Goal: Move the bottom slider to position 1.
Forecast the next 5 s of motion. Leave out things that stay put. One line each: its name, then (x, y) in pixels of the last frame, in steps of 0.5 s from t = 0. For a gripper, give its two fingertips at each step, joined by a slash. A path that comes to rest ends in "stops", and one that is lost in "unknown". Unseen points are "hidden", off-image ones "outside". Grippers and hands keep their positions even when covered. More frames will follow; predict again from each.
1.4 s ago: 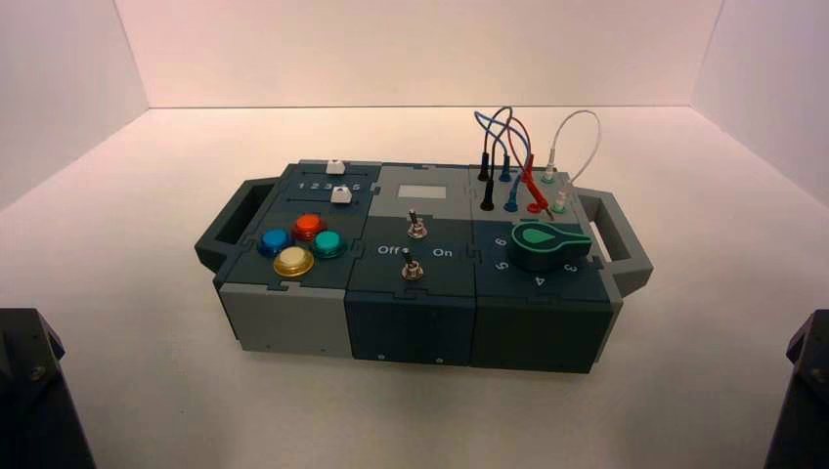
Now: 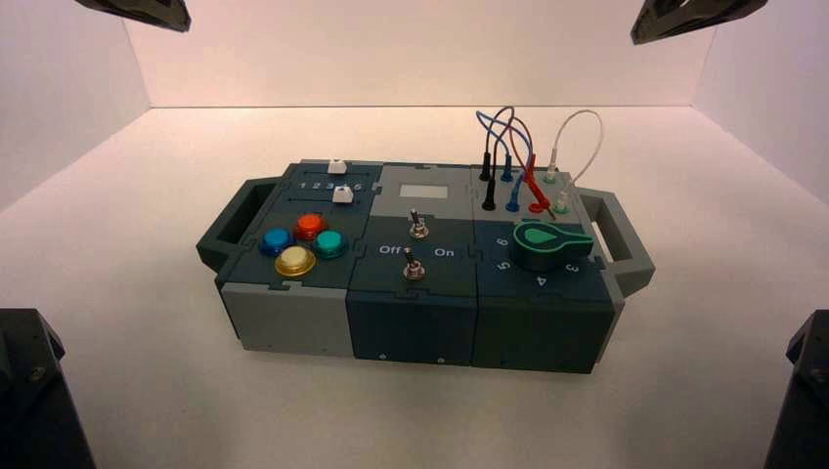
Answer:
white slider knob: (341, 194) (341, 194) (341, 194) (341, 194) (341, 194) (341, 194) (341, 194) (327, 193) (316, 193) (305, 193) (295, 193)
robot's left gripper: (169, 16)/(169, 16) (177, 38)/(177, 38) (158, 50)/(158, 50) (152, 50)/(152, 50) (144, 53)/(144, 53) stops
robot's right gripper: (664, 32)/(665, 32) (584, 56)/(585, 56) (507, 79)/(508, 79) (439, 108)/(439, 108) (402, 157)/(403, 157) (379, 176)/(380, 176) (357, 187)/(358, 187) (344, 197)/(344, 197) (331, 197)/(331, 197) (321, 192)/(322, 192) (306, 195)/(306, 195)

